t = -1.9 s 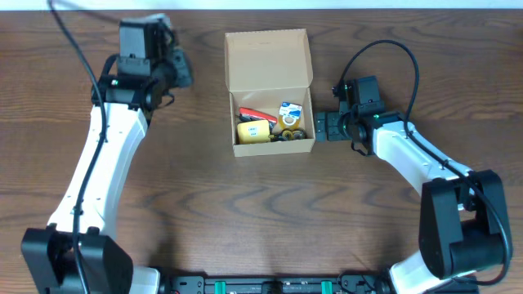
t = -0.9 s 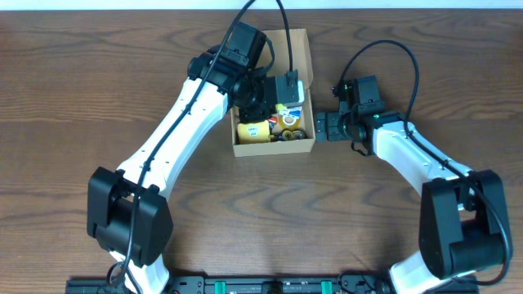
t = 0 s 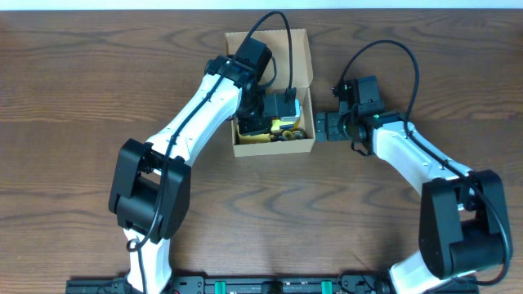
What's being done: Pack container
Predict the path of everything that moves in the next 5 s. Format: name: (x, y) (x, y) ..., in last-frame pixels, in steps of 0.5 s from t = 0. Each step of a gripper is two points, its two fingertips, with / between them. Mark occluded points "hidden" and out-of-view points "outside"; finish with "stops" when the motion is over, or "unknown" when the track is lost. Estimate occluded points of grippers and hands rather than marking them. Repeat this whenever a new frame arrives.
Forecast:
yellow highlighter: (273, 126) (274, 127) (273, 129) (261, 139) stops
robot's left gripper: (268, 124)/(268, 130) (267, 126)/(268, 132) (267, 124)/(267, 135) (267, 125)/(268, 131) (248, 68)/(248, 69) (176, 48)/(177, 49) (195, 64)/(195, 65) (203, 62)/(204, 62) (219, 49)/(220, 49) (221, 54)/(221, 54) (234, 61)/(234, 61)
robot's right gripper: (317, 125)/(353, 123) (317, 125)/(353, 123) (317, 125)/(353, 123) (317, 125)/(353, 123) (317, 125)/(353, 123) (317, 125)/(353, 123) (317, 123)/(352, 121) (343, 85)/(343, 85) (347, 66)/(347, 66) (311, 51)/(311, 51) (299, 48)/(299, 48)

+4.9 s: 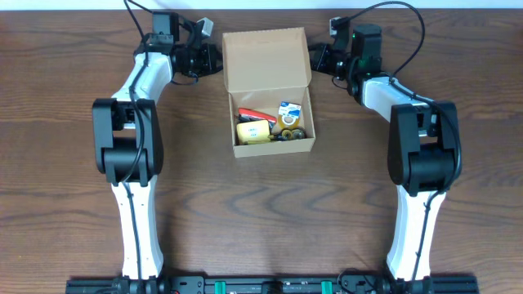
cardboard box with hinged lid: (269, 92) (268, 97) (267, 101) (267, 108) (268, 116) stops
robot's left gripper: (230, 62)/(231, 61) (237, 39)/(237, 39) (231, 50)/(231, 50) (226, 70)/(226, 71) (221, 78)/(221, 79) (220, 79)/(220, 79) (214, 71)/(214, 71) (204, 83)/(205, 84) (194, 98)/(195, 98) (180, 170)/(181, 171) (193, 240)/(194, 241)
robot's right gripper: (301, 50)/(301, 50) (291, 42)/(291, 42) (285, 40)/(285, 40) (281, 59)/(281, 59) (282, 75)/(282, 75) (285, 81)/(285, 81) (261, 99)/(261, 99) (277, 119)/(277, 119) (279, 131)/(279, 131) (301, 134)/(301, 134) (347, 215)/(347, 215)

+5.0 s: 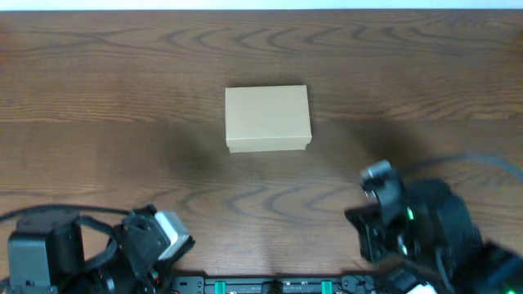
robot's left gripper: (193, 240)/(194, 241) (173, 220)/(206, 266) (143, 214)/(183, 253) (112, 188)/(167, 209) (117, 188)/(162, 183) (128, 186)/(167, 179) stops
robot's right gripper: (347, 215)/(347, 215) (332, 238)/(366, 235) (332, 237)/(366, 237) (332, 237)/(366, 237) (332, 238)/(365, 237) (332, 238)/(365, 237) (332, 238)/(365, 237) (332, 237)/(366, 237) (334, 212)/(371, 198) (325, 215)/(361, 198) (325, 214)/(361, 198)

